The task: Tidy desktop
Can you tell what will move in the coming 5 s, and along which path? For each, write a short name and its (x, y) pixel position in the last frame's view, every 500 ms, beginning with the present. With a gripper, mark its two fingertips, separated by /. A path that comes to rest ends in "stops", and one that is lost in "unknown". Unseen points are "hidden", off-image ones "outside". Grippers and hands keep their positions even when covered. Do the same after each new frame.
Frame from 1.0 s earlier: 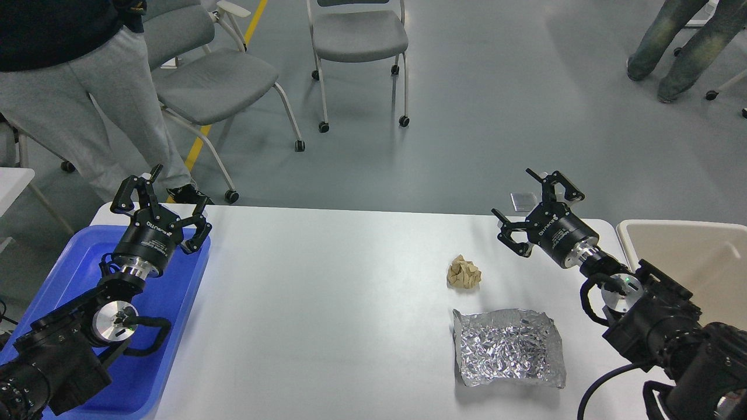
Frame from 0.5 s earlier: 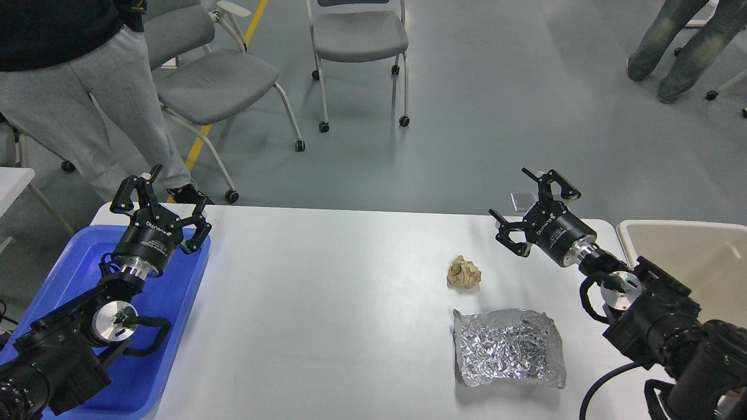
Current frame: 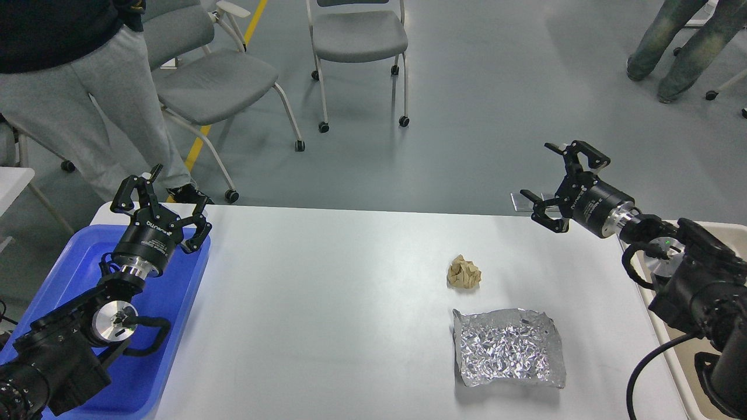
crumpled aluminium foil tray: (509, 348) (509, 348) (509, 348) (509, 348) (509, 348) (509, 348) (509, 348) (506, 348) (500, 347) (516, 339) (566, 274)
robot's right gripper: (553, 141)/(528, 182) (608, 106)/(594, 153) (602, 102)/(613, 150) (537, 220)/(572, 236) (530, 289)/(566, 293) (529, 317)/(566, 320) (521, 332)/(558, 336) (520, 333)/(543, 336) (532, 336)/(532, 336) (548, 323)/(548, 323) (600, 257)/(600, 257)

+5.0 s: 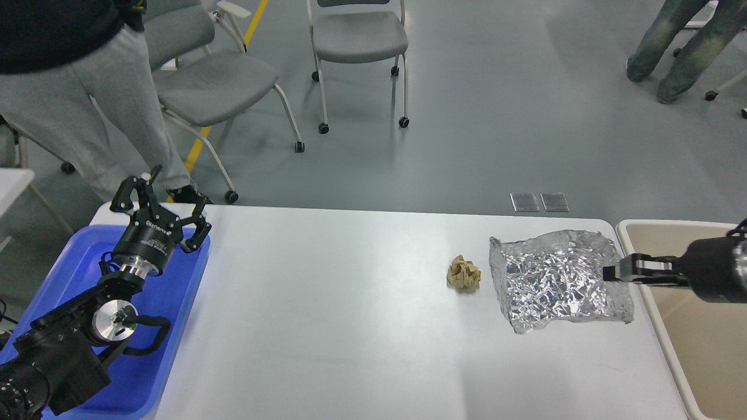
crumpled aluminium foil tray: (559, 279) (676, 197) (734, 174) (742, 246) (745, 301) hidden hidden hidden hidden hidden hidden
robot's right gripper: (597, 260)/(597, 260) (717, 191)/(717, 191) outside outside outside outside outside (723, 200)/(699, 244) (635, 120)/(598, 164) (572, 129)/(534, 170) (541, 168)/(506, 204)

